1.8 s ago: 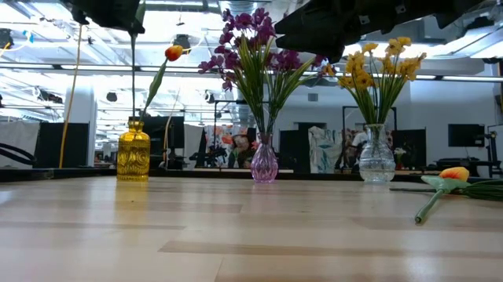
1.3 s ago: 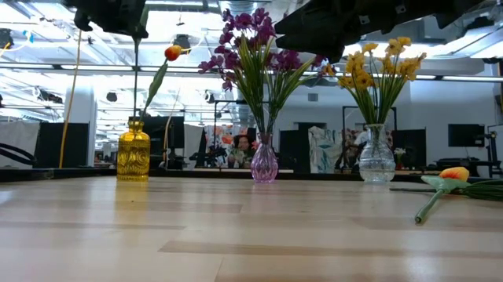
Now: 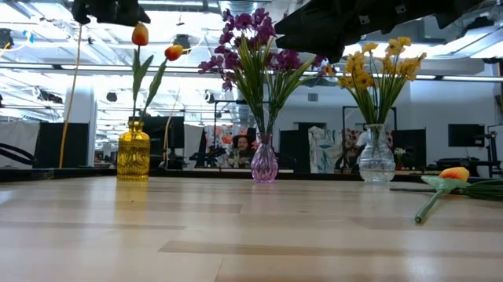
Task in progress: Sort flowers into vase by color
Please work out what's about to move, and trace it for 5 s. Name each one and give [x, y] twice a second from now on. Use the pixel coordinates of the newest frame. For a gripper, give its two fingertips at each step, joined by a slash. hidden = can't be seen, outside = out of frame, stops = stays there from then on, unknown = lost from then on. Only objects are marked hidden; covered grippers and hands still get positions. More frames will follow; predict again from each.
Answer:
robot's left gripper: [142, 27]/[151, 24] [142, 15]/[150, 10] [153, 1]/outside outside outside [201, 11]/outside [221, 43]/[216, 33] [226, 38]/[222, 27] stops
robot's right gripper: [278, 31]/[280, 45] [278, 31]/[280, 45] [280, 28]/[280, 43] [289, 25]/[287, 41] [331, 22]/[327, 45] [390, 83]/[397, 102] [431, 141]/[452, 147] [435, 177]/[458, 176] [430, 190]/[449, 189] [436, 189]/[443, 189] [428, 181]/[435, 180]

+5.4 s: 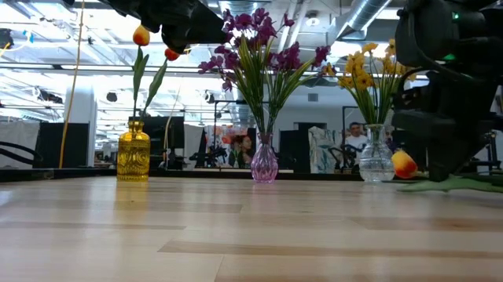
orange tulip: [442, 178] [442, 179] [442, 180] [442, 181] [437, 178] [413, 153] [381, 137] [369, 131] [367, 127] stops
yellow flower bunch: [465, 183] [465, 184] [465, 185] [465, 186] [462, 185] [446, 162] [431, 157] [429, 156] [421, 172] [417, 182] [413, 181]
robot's left gripper: [226, 38]/[222, 27] [225, 38]/[222, 26] [225, 38]/[222, 26] [225, 38]/[222, 26] [225, 38]/[222, 26] [241, 51]/[239, 39] [290, 84]/[298, 68] [323, 93]/[338, 83] [306, 106]/[322, 98] [307, 101]/[323, 91] [312, 95]/[318, 91]
robot's right gripper: [432, 180]/[437, 179] [436, 182]/[442, 181] [435, 182]/[442, 181] [436, 182]/[441, 181] [434, 179]/[436, 178] [388, 149]/[389, 150] [340, 124]/[342, 125] [324, 111]/[326, 112] [324, 110]/[326, 111] [325, 110]/[326, 111] [318, 101]/[319, 102]

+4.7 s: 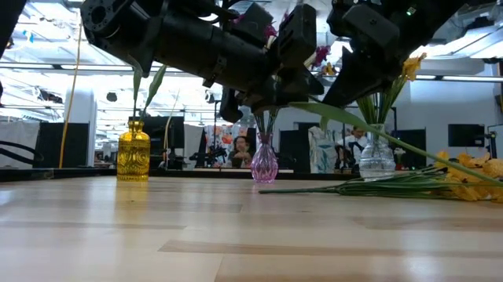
orange tulip: [368, 125] [367, 127] [360, 120] [316, 76] [242, 29] [202, 21] [164, 28] [130, 32] [115, 36] [111, 41] [108, 45]
yellow flower bunch: [417, 182] [410, 180] [404, 179] stops
robot's left gripper: [309, 98]/[322, 89] [316, 92]/[317, 91] [314, 81]/[314, 81] [298, 39]/[298, 39] outside outside outside outside outside outside outside
robot's right gripper: [323, 108]/[324, 109] [317, 101]/[319, 102] [310, 97]/[316, 104] [322, 79]/[325, 91] [331, 37]/[332, 57] [332, 41]/[333, 60] stops

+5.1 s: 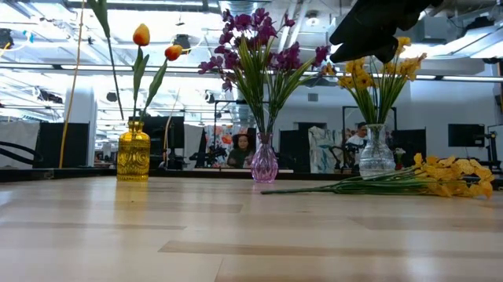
orange tulip: [107, 47] [113, 47] [115, 49] [116, 51] [116, 53] [118, 57] [122, 66] [125, 75] [127, 82] stops
robot's left gripper: outside outside outside [115, 1]/[115, 1] [115, 8]/[115, 8] [118, 8]/[118, 8] [119, 13]/[122, 12] [114, 22]/[121, 21] [114, 26]/[119, 22] [114, 26]/[118, 22] [124, 16]/[126, 10]

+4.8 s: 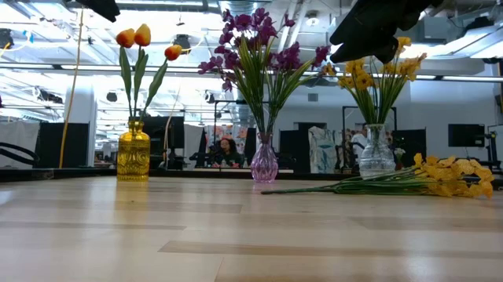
yellow flower bunch: [401, 179] [401, 179] [401, 179] [401, 179] [401, 179] [401, 179] [391, 173] [387, 138] [389, 88] hidden hidden
robot's left gripper: [116, 23]/[119, 18] [145, 2]/outside [209, 4]/outside [314, 44]/[328, 39] [352, 122]/[371, 123] [366, 179]/[385, 181] [363, 194]/[376, 196] [376, 170]/[378, 170] [350, 70]/[352, 69] [315, 13]/[317, 13] outside
robot's right gripper: [333, 42]/[334, 61] [337, 39]/[336, 59] [357, 21]/[355, 44] [371, 12]/[367, 36] [377, 9]/[372, 33] [377, 9]/[372, 33] [383, 19]/[378, 41] [413, 8]/[405, 30] outside/[421, 18] outside/[406, 13] outside

